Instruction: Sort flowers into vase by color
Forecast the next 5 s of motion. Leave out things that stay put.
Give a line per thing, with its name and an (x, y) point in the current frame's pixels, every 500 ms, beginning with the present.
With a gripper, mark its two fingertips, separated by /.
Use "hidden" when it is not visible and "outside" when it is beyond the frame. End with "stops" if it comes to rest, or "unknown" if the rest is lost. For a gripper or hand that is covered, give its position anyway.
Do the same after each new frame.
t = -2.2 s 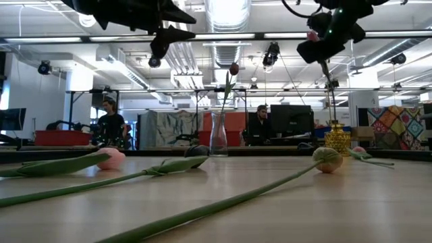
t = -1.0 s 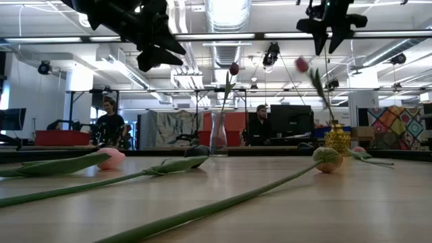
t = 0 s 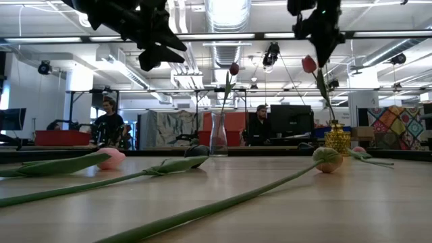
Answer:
coral pink tulip: (321, 84) (316, 90) (311, 96) (313, 94) (310, 92) stops
black-purple tulip: (145, 172) (145, 172) (145, 172) (145, 172) (145, 172) (145, 172) (144, 172) (143, 172) (162, 128) (186, 74) (203, 41)
robot's left gripper: (183, 60)/(185, 51) (183, 62)/(185, 53) (186, 75)/(188, 66) (188, 75)/(190, 66) (188, 74)/(191, 65) (183, 78)/(186, 69) (178, 118)/(186, 111) (171, 159)/(190, 158) (169, 144)/(170, 144) (210, 49)/(210, 49) (203, 30)/(203, 30)
robot's right gripper: (321, 68)/(321, 68) (299, 89)/(299, 89) (302, 91)/(302, 91) (315, 89)/(315, 89) (309, 67)/(309, 67) (302, 36)/(302, 36) (306, 32)/(306, 32) (314, 18)/(314, 18) (312, 13)/(312, 13) (296, 13)/(296, 13) (285, 20)/(285, 20)

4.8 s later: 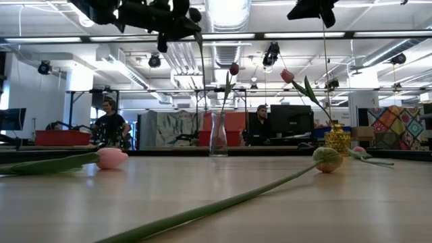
black-purple tulip: (200, 42) (207, 43) (211, 56) (210, 74) (209, 80) (203, 84) stops
light pink tulip: (364, 157) (364, 157) (364, 157) (364, 157) (364, 157) (364, 157) (364, 157) (364, 157) (364, 157) (358, 136) (352, 112)
robot's left gripper: (201, 30)/(201, 30) (207, 30)/(207, 30) (213, 44)/(213, 44) (213, 65)/(213, 64) (206, 68)/(210, 63) (191, 53)/(194, 48) (170, 50)/(171, 45) (167, 50)/(168, 46) (167, 54)/(168, 50) stops
robot's right gripper: (287, 18)/(287, 18) (285, 18)/(285, 18) (285, 18)/(285, 18) (286, 19)/(286, 19) (284, 16)/(284, 16) (288, 35)/(288, 35) (331, 66)/(331, 66) (350, 115)/(366, 113) (357, 148)/(371, 146) (356, 157)/(360, 157) (350, 110)/(350, 110)

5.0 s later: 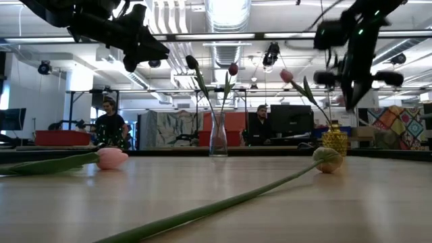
light pink tulip: (352, 112) (341, 98) (330, 84) (319, 70) (317, 77) (319, 82) (319, 87) (319, 94) (321, 98) stops
robot's right gripper: (350, 110)/(350, 110) (323, 43)/(323, 43) (320, 54)/(321, 54) (316, 63)/(316, 63) (316, 72)/(316, 72) (317, 80)/(317, 80) (320, 80)/(323, 79) (316, 67)/(326, 66) (321, 61)/(324, 61) (343, 58)/(344, 58) outside

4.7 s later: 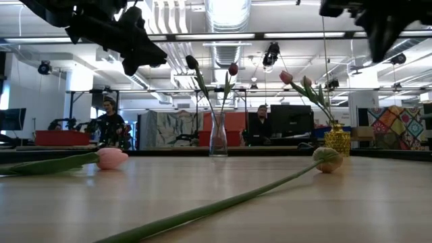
dark red tulip: hidden hidden hidden hidden (385, 128) (283, 61) (241, 45) (223, 49) (219, 71) (222, 82) (223, 84)
robot's left gripper: (166, 61)/(166, 57) (166, 63)/(167, 59) (167, 65)/(168, 61) (167, 66)/(167, 62) (166, 67)/(167, 62) (167, 64)/(167, 60) (167, 65)/(167, 61) (167, 65)/(167, 61) (165, 68)/(166, 64) (165, 70)/(165, 66) (155, 69)/(155, 64)
robot's right gripper: (376, 61)/(377, 61) outside outside outside (407, 144)/(408, 144) (268, 51)/(268, 51) (230, 25)/(230, 26) (224, 39)/(224, 39) (220, 63)/(220, 63) (221, 66)/(226, 70) (223, 50)/(228, 54)

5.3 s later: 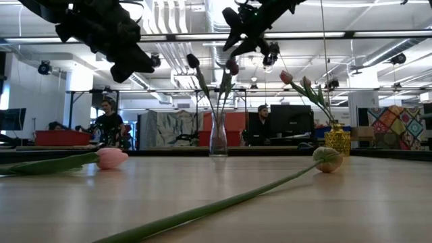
dark red tulip: (223, 85) (227, 83) (222, 81) (216, 80) (224, 81) stops
pink tulip: (63, 164) (63, 164) (63, 164) (63, 164) (69, 151) (128, 64) (169, 24) (184, 11) (184, 6) hidden hidden
robot's left gripper: (153, 70)/(153, 66) (141, 74)/(141, 69) (113, 84)/(112, 78) (82, 136)/(85, 131) (78, 171)/(81, 171) (157, 62)/(157, 62) (192, 2)/(192, 2) outside outside outside (198, 4)/outside
robot's right gripper: (225, 51)/(232, 55) (235, 39)/(239, 42) (248, 36)/(248, 36) (284, 20)/(284, 20) (293, 10)/(293, 10) (287, 9)/(287, 9) outside/(241, 6) outside/(203, 6) outside outside (270, 22)/(271, 22)

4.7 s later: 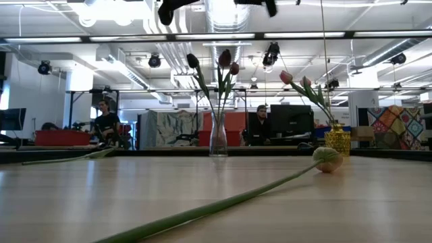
pink tulip: hidden hidden (311, 62) (316, 65) (320, 70) (321, 76) (322, 82) (323, 87) (320, 88) stops
robot's left gripper: outside (197, 6)/outside (197, 7)/outside (197, 8)/outside (196, 9)/outside (196, 9)/outside (196, 12)/(198, 3) (194, 17)/(197, 8) (184, 29)/(188, 21) (149, 53)/(153, 51) (119, 104)/(120, 103)
robot's right gripper: (232, 2)/(232, 2) (292, 37)/(292, 37) (308, 60)/(308, 60) (313, 57)/(313, 57) (316, 64)/(316, 64) (317, 66)/(317, 66) (318, 75)/(320, 74) (320, 87)/(327, 85) (317, 68)/(328, 65) (317, 41)/(318, 41) (315, 40)/(315, 40)

